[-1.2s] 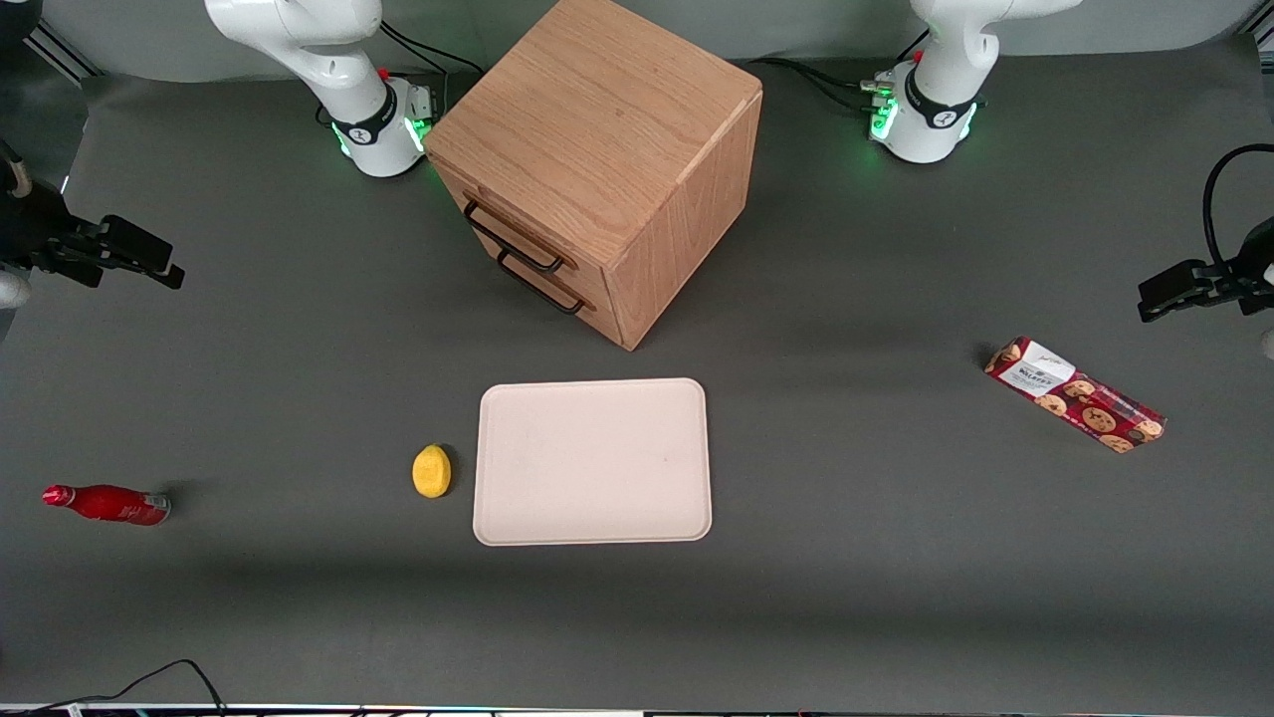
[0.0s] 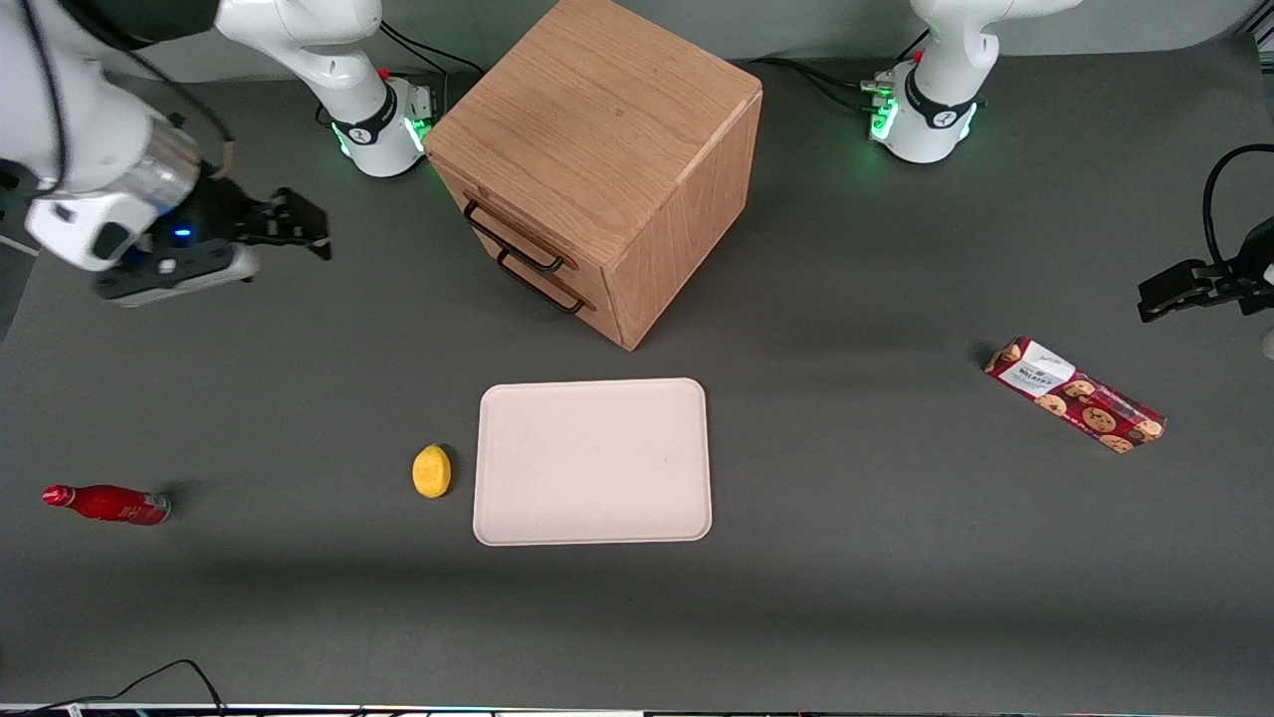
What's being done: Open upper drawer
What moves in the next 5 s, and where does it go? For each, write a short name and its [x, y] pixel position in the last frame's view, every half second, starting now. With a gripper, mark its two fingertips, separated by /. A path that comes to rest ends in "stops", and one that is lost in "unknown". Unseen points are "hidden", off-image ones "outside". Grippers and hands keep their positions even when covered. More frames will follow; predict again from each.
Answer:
wooden upper drawer with black handle: [579, 159] [579, 159] [579, 159] [579, 159] [579, 159] [579, 159] [579, 159] [579, 159] [579, 160] [573, 168] [557, 187]
gripper: [254, 275]/[327, 254] [369, 270]/[429, 231] [420, 270]/[472, 228] [457, 274]/[505, 231] [469, 275]/[514, 231] [471, 285]/[515, 241] [471, 285]/[513, 242] [476, 291]/[517, 248] [477, 297]/[519, 254] [471, 302]/[513, 260] [446, 318]/[490, 278]

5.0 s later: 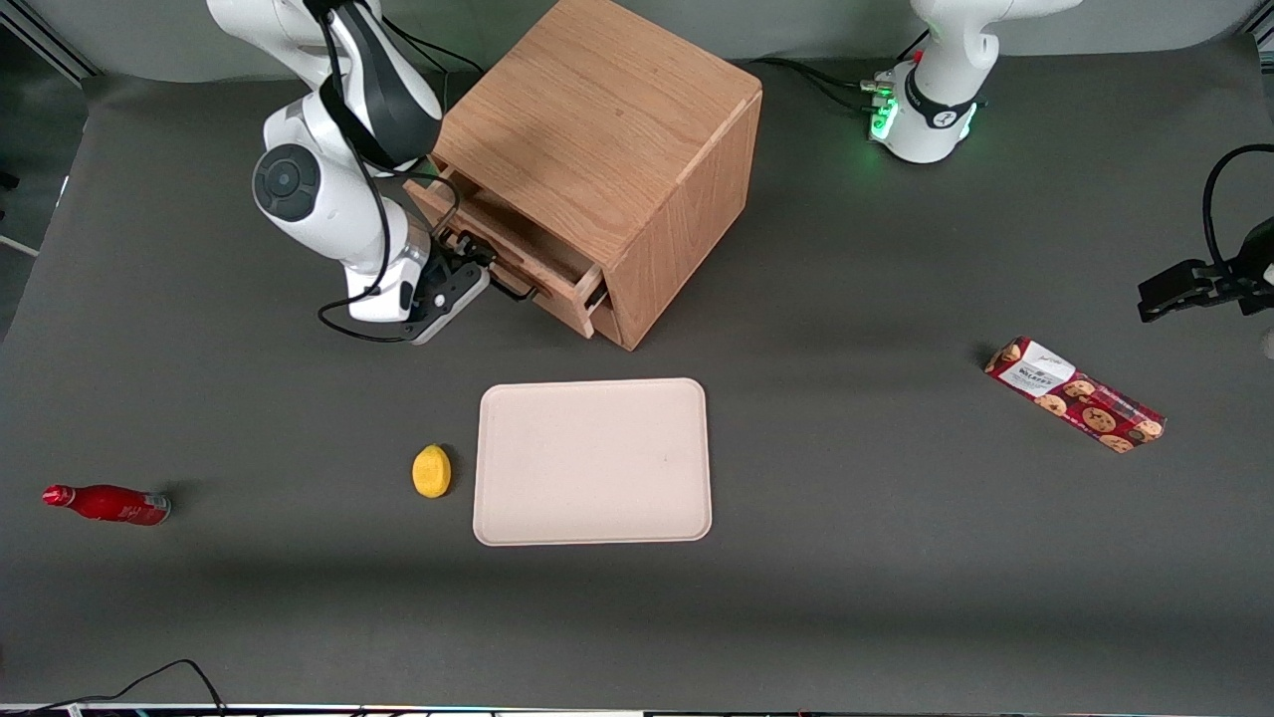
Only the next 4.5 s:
wooden upper drawer with black handle: [557, 187] [538, 210] [523, 229] [503, 256] [491, 272] [482, 283] [474, 293] stops
gripper: [446, 318]/[490, 278] [419, 337]/[465, 298] [403, 357]/[450, 319] [383, 388]/[432, 350] [360, 412]/[411, 376] [348, 427]/[399, 391] [347, 426]/[398, 389] [317, 421]/[372, 382] [251, 382]/[318, 347] [146, 309]/[223, 303]

